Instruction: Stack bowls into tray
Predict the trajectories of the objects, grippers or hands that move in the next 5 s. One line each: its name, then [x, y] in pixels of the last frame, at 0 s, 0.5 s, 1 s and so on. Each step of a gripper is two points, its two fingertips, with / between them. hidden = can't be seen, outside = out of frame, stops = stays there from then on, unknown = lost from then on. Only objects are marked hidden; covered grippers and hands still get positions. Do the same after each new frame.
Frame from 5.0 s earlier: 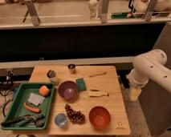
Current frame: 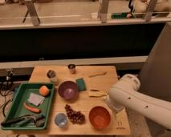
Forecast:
red bowl: [100, 118] [100, 116] [99, 114] [99, 113] [99, 111] [99, 110] [99, 108] [99, 107] [99, 105] [99, 103] [99, 102]
robot's right gripper: [116, 120]/[101, 101] [114, 122]/[99, 104] [113, 124]/[99, 107] [113, 125]/[99, 108] [113, 126]/[99, 110] [113, 127]/[98, 111] [112, 128]/[98, 113] [107, 123]/[102, 118] [106, 120]/[105, 118] [106, 117]/[104, 115] [105, 112]/[104, 111]

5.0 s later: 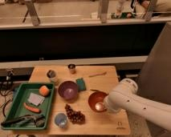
red bowl: [99, 102] [95, 100] [90, 99] [86, 97] [82, 96] [78, 94] [74, 93] [69, 91] [65, 90] [61, 88] [57, 87]
robot's right gripper: [105, 112]/[104, 111] [101, 109]/[100, 107] [97, 106]/[95, 105] [91, 104]/[89, 102] [84, 100]/[82, 99] [75, 98]/[73, 97] [70, 95]/[68, 94] [67, 94]/[65, 93] [65, 93]/[63, 92] [64, 94]/[62, 93] [65, 94]/[64, 93]

